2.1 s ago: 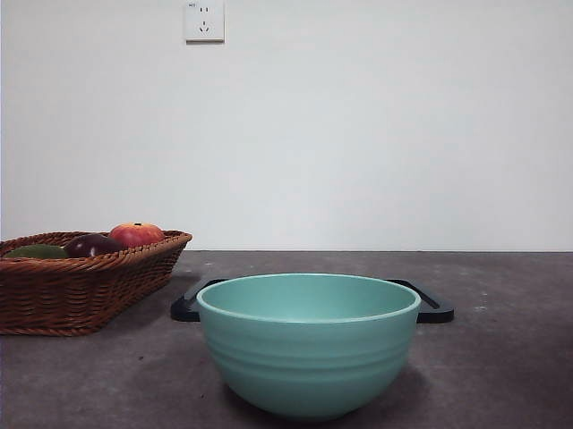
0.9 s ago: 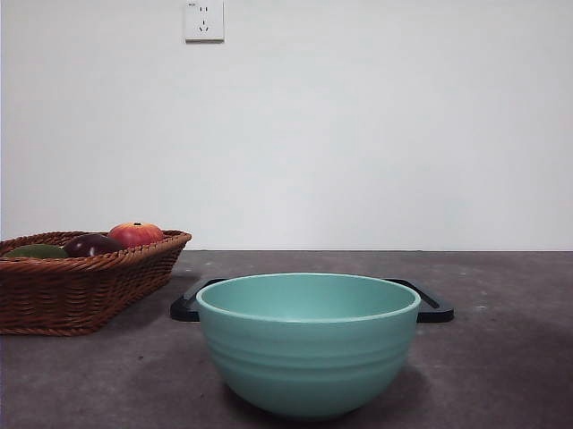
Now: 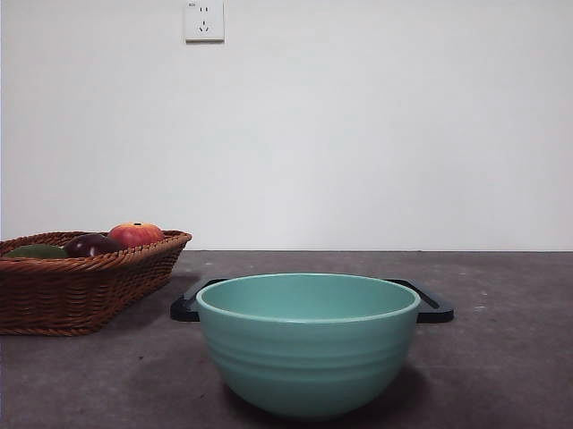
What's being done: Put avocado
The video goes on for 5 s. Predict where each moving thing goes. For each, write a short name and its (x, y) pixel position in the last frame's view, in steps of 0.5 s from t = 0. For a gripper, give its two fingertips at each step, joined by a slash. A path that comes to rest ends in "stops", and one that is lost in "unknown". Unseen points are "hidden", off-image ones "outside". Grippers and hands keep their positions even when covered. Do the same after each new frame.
green avocado: (36, 265) (36, 265) (36, 265) (36, 265) (36, 265) (36, 265) (36, 265) (33, 260) (43, 231) (139, 124) (278, 164)
left gripper: outside outside outside outside (16, 55)/(76, 28) (0, 167)/(73, 149) (0, 262)/(86, 256) (4, 276)/(79, 274) (23, 245)/(76, 248) (122, 143)/(183, 138) (251, 190)/(331, 181)
right gripper: outside outside outside (476, 0)/(533, 21) (488, 0)/(549, 37) (483, 0)/(544, 32) stops

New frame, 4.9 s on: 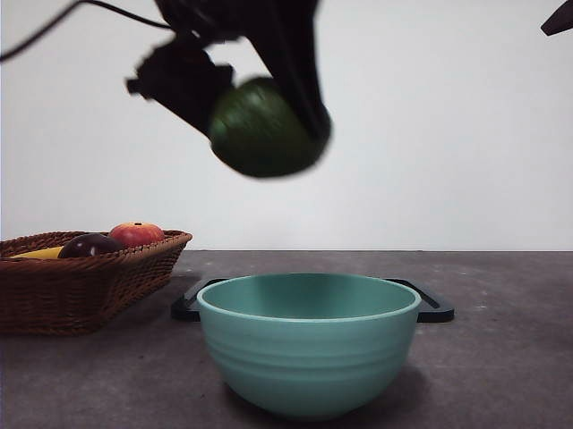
green avocado: (269, 128) (306, 283) (310, 337) (310, 337) (310, 337) (310, 337) (310, 337) (310, 337) (316, 336) (325, 321) (309, 268)
teal bowl: (309, 345) (309, 345) (309, 345) (309, 345) (309, 345) (309, 345) (309, 345) (309, 345) (316, 344) (327, 328) (309, 271)
left gripper: (244, 156)/(322, 143) (273, 302)/(355, 308) (269, 338)/(356, 345) (238, 236)/(345, 228) (139, 59)/(232, 17) (18, 16)/(76, 0) outside outside outside outside outside
right gripper: (483, 0)/(544, 32) (483, 0)/(544, 32) (483, 0)/(544, 32) (483, 0)/(544, 32) (484, 0)/(545, 33) (473, 0)/(536, 41) (428, 0)/(499, 68) (361, 104)/(446, 162) (361, 268)/(433, 279) (391, 326)/(412, 322) (366, 261)/(375, 257)

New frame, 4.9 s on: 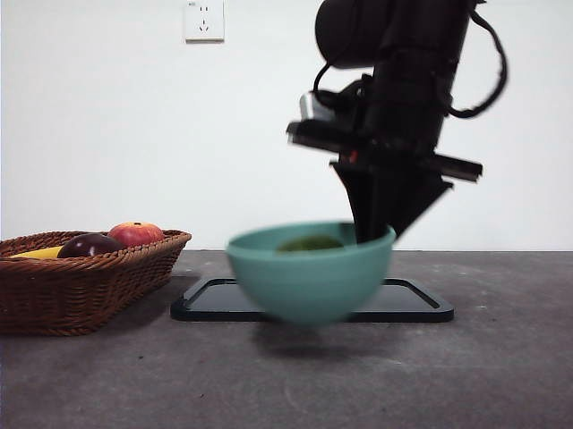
green avocado: (311, 269) (303, 266) (295, 269) stops
teal bowl: (311, 273) (302, 266) (295, 271) stops
right gripper: (372, 261)/(381, 256) (346, 259)/(352, 261) (324, 261)/(372, 272) outside outside outside outside outside outside outside outside

